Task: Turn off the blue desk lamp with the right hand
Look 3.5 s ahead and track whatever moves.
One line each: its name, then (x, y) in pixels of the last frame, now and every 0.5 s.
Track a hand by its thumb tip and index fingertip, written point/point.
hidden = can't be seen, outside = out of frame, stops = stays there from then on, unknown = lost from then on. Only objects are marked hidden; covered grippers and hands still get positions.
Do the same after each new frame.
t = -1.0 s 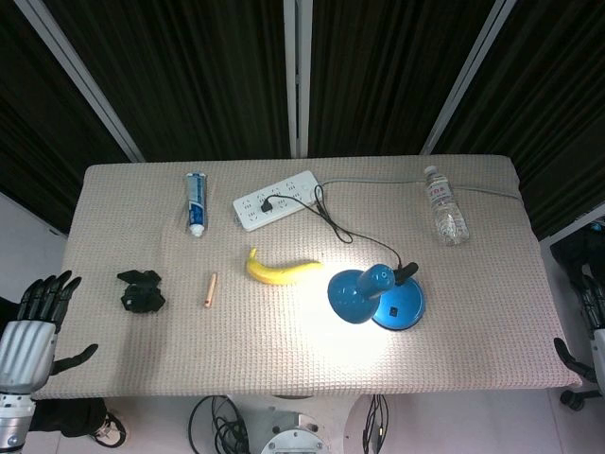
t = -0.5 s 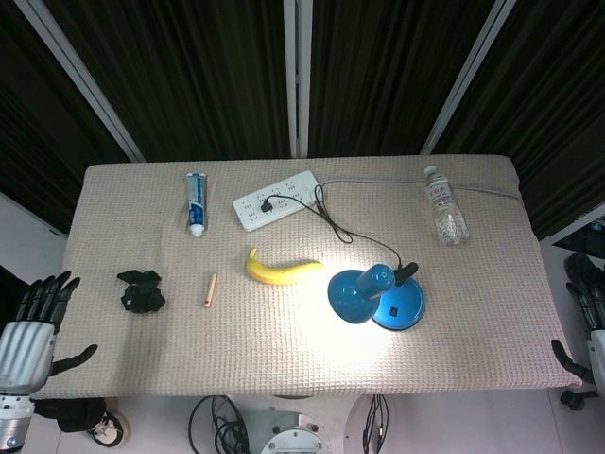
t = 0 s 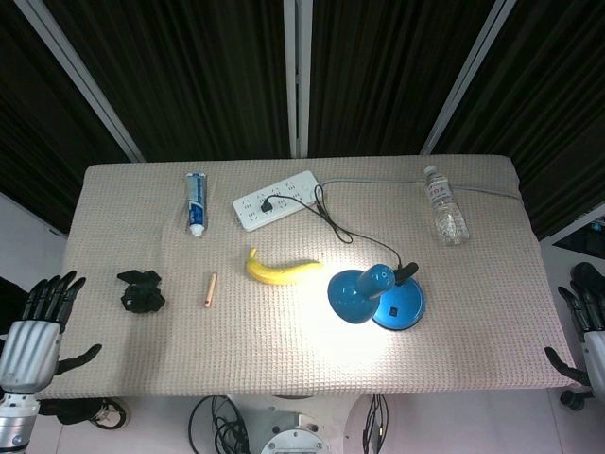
left robot hand: (101, 345)/(85, 278) (100, 346)/(84, 279) (100, 347)/(84, 280) (96, 346)/(79, 279) (92, 347)/(73, 279) stops
right robot hand: (546, 347)/(559, 288) (523, 353)/(526, 293) (491, 345)/(476, 300) (452, 341)/(428, 308) (425, 337)/(400, 308) (417, 337)/(392, 309) stops
human hand: outside outside outside outside outside (8, 268)/(15, 269) (10, 270)/(19, 271) (20, 236)/(29, 234)

